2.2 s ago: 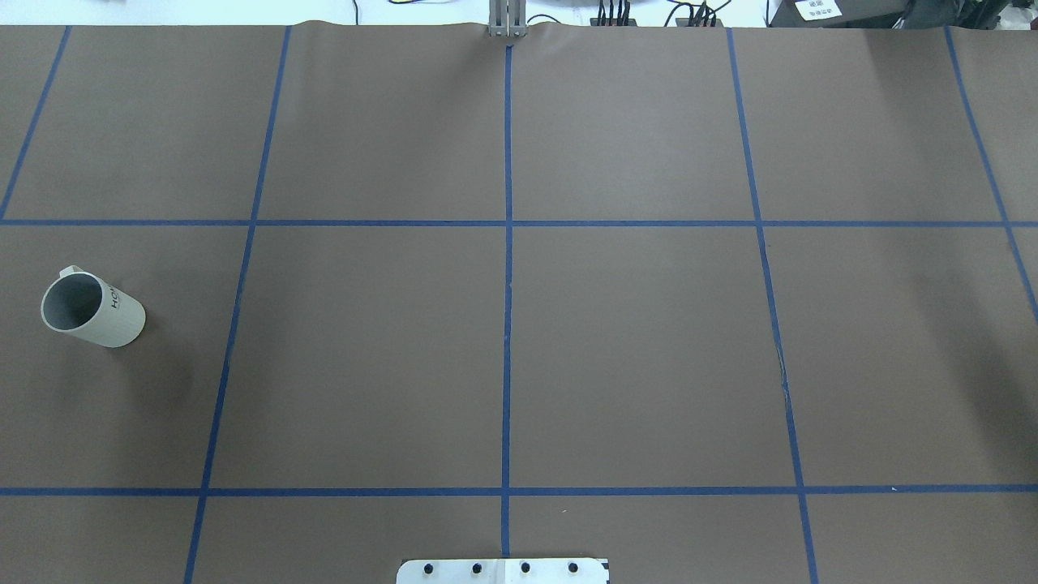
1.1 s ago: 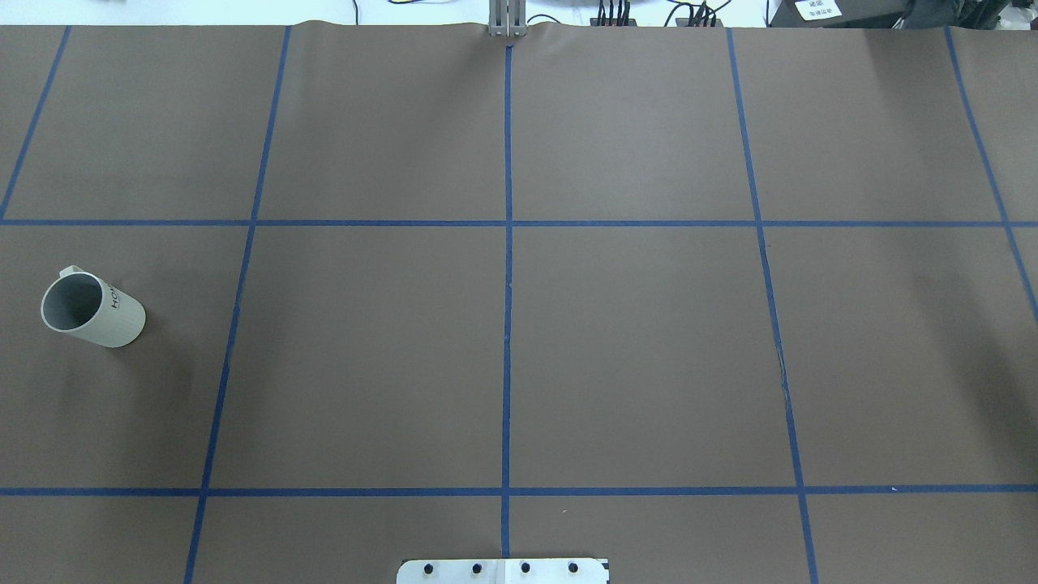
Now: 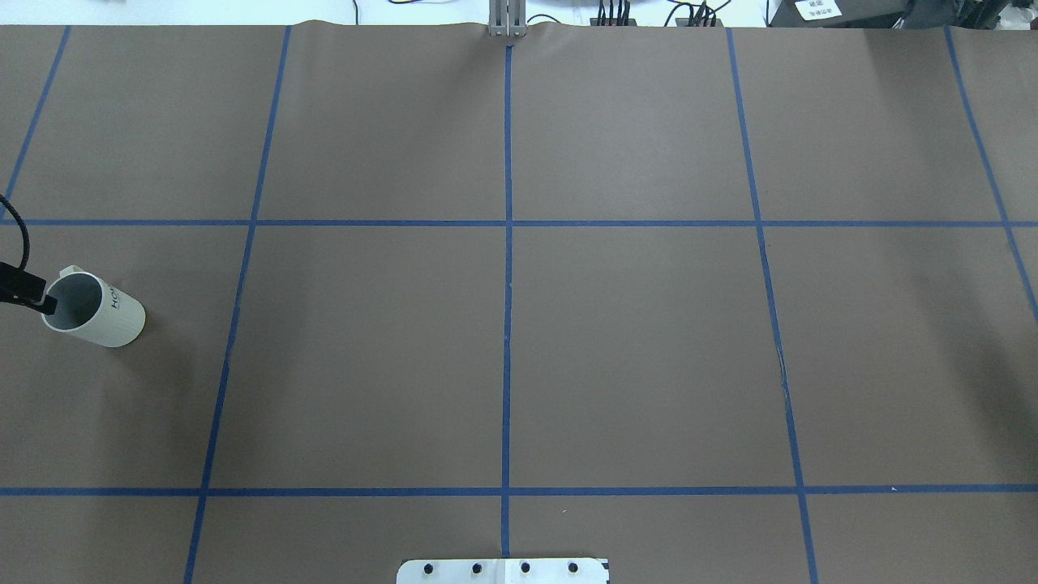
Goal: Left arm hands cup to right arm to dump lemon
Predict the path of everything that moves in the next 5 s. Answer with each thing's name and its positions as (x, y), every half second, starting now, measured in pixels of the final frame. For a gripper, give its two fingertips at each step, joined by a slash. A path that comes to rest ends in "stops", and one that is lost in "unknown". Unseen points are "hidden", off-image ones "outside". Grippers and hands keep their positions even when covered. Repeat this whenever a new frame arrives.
white mug: (94, 308) (94, 308) (99, 307) (131, 295) (211, 264) (291, 233) (379, 206) (462, 185) (497, 204) (518, 228) (527, 239)
robot's left gripper: outside/(49, 306) (5, 300)/(67, 297) (33, 308)/(79, 306) (83, 295)/(85, 295) (173, 242)/(175, 242) (297, 228)/(299, 227) (393, 198)/(396, 197) (428, 187)/(431, 186) (464, 201)/(467, 200) (487, 232)/(489, 231) (497, 247)/(499, 246)
robot's right gripper: outside outside outside outside (948, 234)/(995, 222) (767, 211)/(814, 204) (581, 259)/(636, 241) (499, 300)/(560, 278) (494, 286)/(558, 265) (495, 275)/(560, 255) (495, 274)/(560, 255)

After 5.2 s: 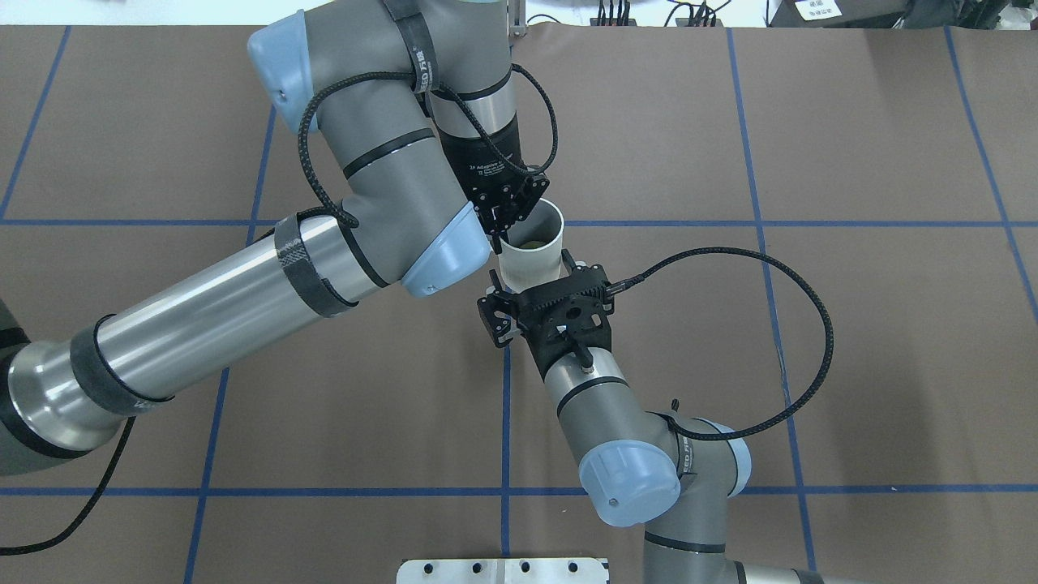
white mug: (530, 243) (525, 249) (526, 252) (529, 255) (540, 252) (616, 241) (818, 216) (986, 210) hidden hidden hidden
yellow-green lemon: (532, 248) (527, 254) (527, 258) (532, 261) (545, 261) (553, 261) hidden hidden hidden hidden hidden
robot's left gripper: (498, 248)/(501, 247) (491, 253)/(494, 253) (493, 259)/(495, 258) (496, 264)/(499, 263) (482, 257)/(521, 243) (442, 198)/(518, 167) (419, 194)/(493, 165) (414, 197)/(487, 169) (405, 203)/(477, 176) stops
robot's right gripper: (495, 274)/(560, 255) (495, 274)/(560, 255) (495, 274)/(560, 255) (496, 273)/(558, 255) (498, 273)/(556, 256) (557, 260)/(612, 247) (757, 213)/(803, 210) (974, 202)/(1004, 210) outside outside outside

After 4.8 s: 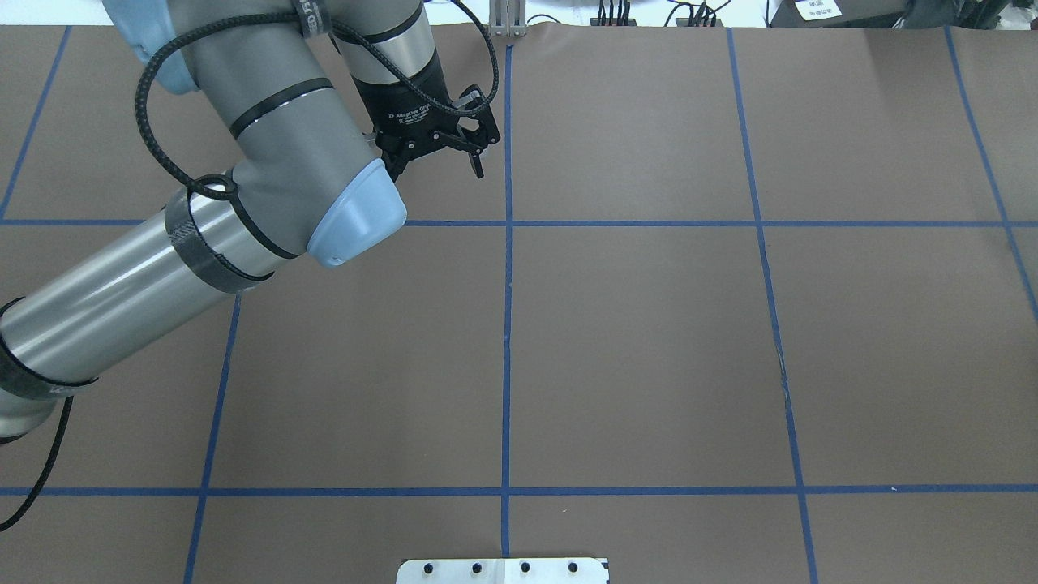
white mug: hidden hidden hidden hidden hidden hidden hidden hidden hidden (791, 161) (629, 194)
robot's left gripper: (403, 202)/(475, 175) (403, 199)/(474, 172) (403, 197)/(475, 170) (403, 194)/(475, 167) (395, 176)/(468, 149) (387, 155)/(462, 126) (379, 144)/(454, 115) (338, 138)/(414, 118) (312, 139)/(387, 127) (325, 141)/(399, 127) (384, 168)/(458, 151)
robot's right gripper: outside outside outside outside outside outside outside outside (970, 110)/(964, 151) (752, 158)/(789, 173) (563, 211)/(616, 215)

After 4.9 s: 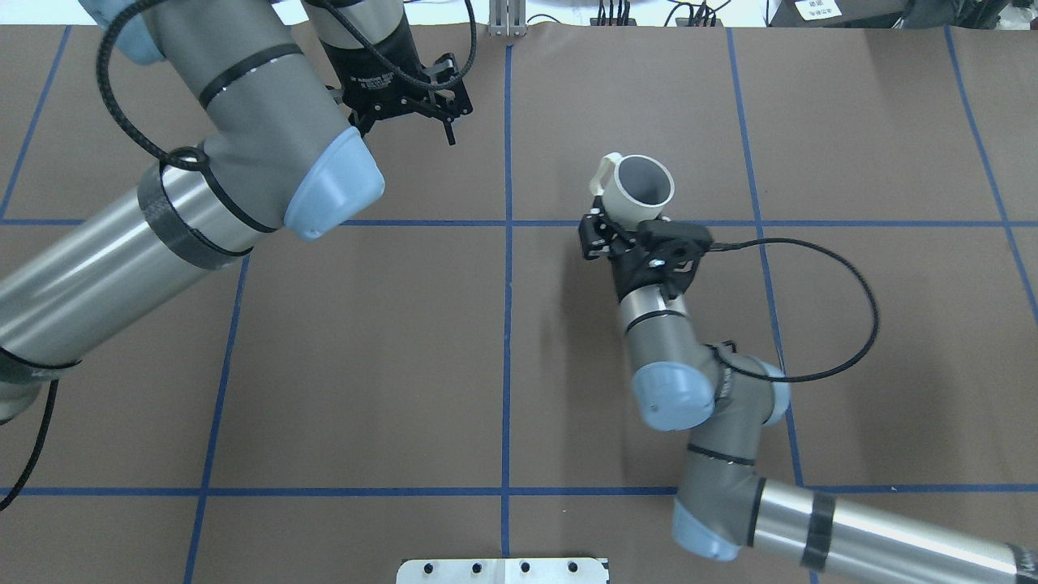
white mug: (636, 190) (589, 216) (542, 242) (518, 255) (517, 255) (516, 255) (520, 227) (462, 206) (321, 229) (181, 252) (111, 280)
robot's left gripper: (376, 161)/(451, 144) (429, 207)/(503, 187) (451, 241)/(516, 225) (459, 254)/(510, 242) (463, 255)/(506, 245) (484, 251)/(488, 250) (488, 244)/(490, 243) (463, 169)/(465, 168) (308, 196)/(310, 196) (139, 234)/(141, 234) (51, 269)/(53, 269)
robot's right gripper: (585, 204)/(636, 209) (503, 241)/(559, 241) (493, 250)/(550, 249) (490, 252)/(548, 251) (488, 253)/(547, 251) (487, 252)/(546, 251) (483, 279)/(549, 276) (500, 284)/(563, 279) (582, 232)/(643, 224) (747, 184)/(806, 169) (919, 178)/(978, 166)

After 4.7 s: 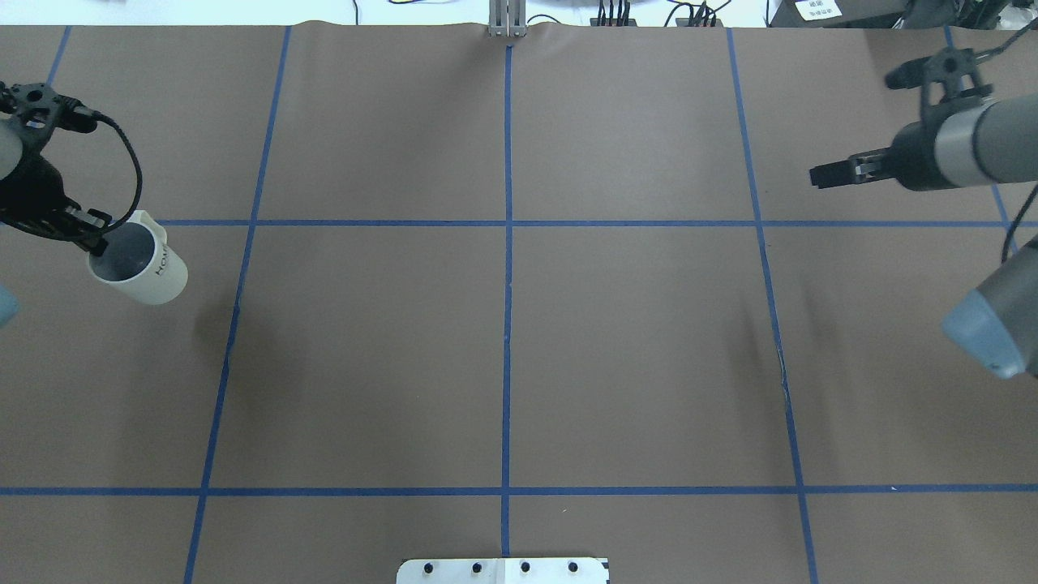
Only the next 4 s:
white mug: (138, 260) (99, 289) (63, 318) (62, 327) stops
robot's left gripper: (105, 243)/(106, 244) (38, 280)/(40, 281) (21, 302)/(24, 303) outside/(31, 283) outside outside outside stops
robot's right gripper: (809, 177)/(868, 164) (943, 187)/(1003, 175) (970, 212)/(1029, 201) (993, 222)/outside outside outside outside stops

